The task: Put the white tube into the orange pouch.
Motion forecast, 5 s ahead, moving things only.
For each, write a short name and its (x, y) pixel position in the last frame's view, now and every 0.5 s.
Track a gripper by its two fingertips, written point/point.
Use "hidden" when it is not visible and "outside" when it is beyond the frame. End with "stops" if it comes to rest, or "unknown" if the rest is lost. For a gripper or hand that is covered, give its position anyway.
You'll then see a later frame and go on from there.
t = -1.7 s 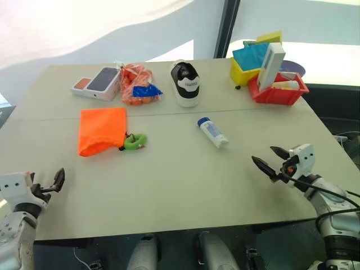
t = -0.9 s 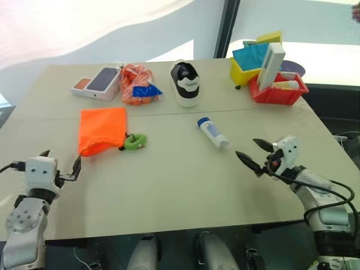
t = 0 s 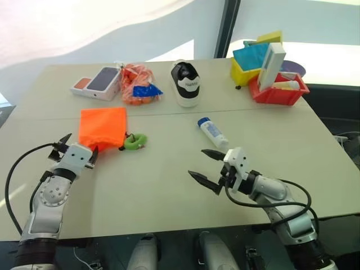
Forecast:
orange drawstring pouch: (102, 130) (102, 130) (102, 130) (103, 132) (104, 140) (105, 148) (104, 149) (105, 148) (108, 148) (113, 152) (116, 154)
white tube with blue cap: (213, 133) (213, 133) (213, 133) (213, 133) (213, 133) (212, 133) (188, 146) (149, 166) (139, 163) (133, 156) (130, 154)
left gripper: (71, 133)/(97, 146) (76, 136)/(92, 144) (81, 139)/(87, 142) (95, 147)/(97, 149) (111, 162)/(112, 163) (114, 171)/(115, 173) (115, 168)/(116, 170) (117, 164)/(118, 165) (126, 165)/(126, 167) (135, 168)/(136, 170) (142, 168)/(142, 170)
right gripper: (201, 150)/(188, 171) (201, 150)/(188, 171) (201, 151)/(187, 171) (210, 142)/(195, 159) (220, 132)/(204, 142) (219, 132)/(205, 138) (194, 144)/(186, 152) (157, 160)/(150, 174) (147, 158)/(140, 171) (141, 152)/(135, 165) (137, 149)/(134, 162)

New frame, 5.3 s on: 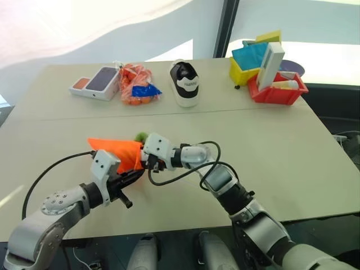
orange drawstring pouch: (118, 155) (128, 159) (124, 163) (119, 165) (113, 168) (114, 167) (114, 166) (111, 168) (106, 170) (102, 174) (100, 174)
white tube with blue cap: (130, 154) (140, 154) (132, 157) (124, 162) (116, 165) (120, 163) (117, 163) (111, 165) (109, 170) (106, 176) (105, 178)
green fuzzy pull ring: (142, 141) (142, 144) (139, 145) (139, 145) (137, 146) hidden (139, 145) (140, 146) (139, 149) (135, 160) (134, 163)
left gripper: (145, 168)/(145, 170) (151, 167)/(151, 169) (140, 167)/(141, 169) (133, 170)/(134, 172) (125, 179)/(126, 181) (133, 177)/(134, 178) (121, 170)/(122, 172) (108, 168)/(108, 170) (94, 171)/(97, 173) (82, 164)/(92, 171) (74, 159)/(85, 163)
right gripper: (137, 147)/(134, 161) (145, 145)/(142, 161) (138, 148)/(135, 162) (132, 153)/(127, 166) (123, 157)/(119, 171) (125, 151)/(121, 169) (133, 150)/(125, 169) (145, 168)/(144, 172) (145, 157)/(144, 161) (144, 148)/(139, 162) (137, 161)/(133, 175)

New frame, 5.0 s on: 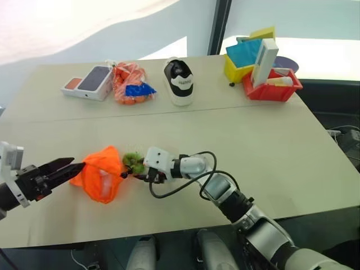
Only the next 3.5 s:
orange drawstring pouch: (100, 174) (105, 175) (116, 172) (114, 174) (113, 175) (113, 178) (114, 179) (104, 178)
green fuzzy pull ring: (134, 163) (148, 156) (191, 150) (191, 146) (188, 142) (186, 141) (185, 141) (196, 138)
left gripper: (74, 159)/(85, 163) (88, 163)/(99, 169) (118, 159)/(129, 177) (133, 149)/(143, 166) (150, 148)/(158, 163) (160, 153)/(167, 169) (162, 161)/(165, 167) (153, 169)/(154, 174)
right gripper: (137, 161)/(133, 175) (151, 160)/(149, 163) (195, 152)/(193, 156) (195, 149)/(193, 153) (193, 146)/(191, 150) (190, 145)/(188, 149) (189, 145)/(187, 149) (201, 140)/(198, 144)

